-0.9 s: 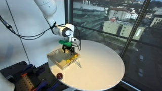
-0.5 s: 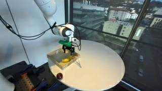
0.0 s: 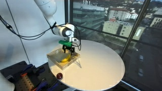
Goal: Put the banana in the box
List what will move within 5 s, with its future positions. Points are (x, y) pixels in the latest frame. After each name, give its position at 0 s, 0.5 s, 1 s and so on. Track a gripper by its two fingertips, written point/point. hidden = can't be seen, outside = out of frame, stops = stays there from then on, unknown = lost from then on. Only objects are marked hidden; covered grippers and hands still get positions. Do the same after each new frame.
gripper: (71, 55)/(65, 53) (71, 55)/(65, 53) (72, 54)/(66, 52) (72, 52)/(66, 49) (72, 50)/(66, 48) (71, 49)/(65, 47) (70, 48)/(63, 46) (68, 48)/(62, 46) (66, 47)/(60, 44) (64, 45)/(58, 42) (64, 44)/(57, 41)

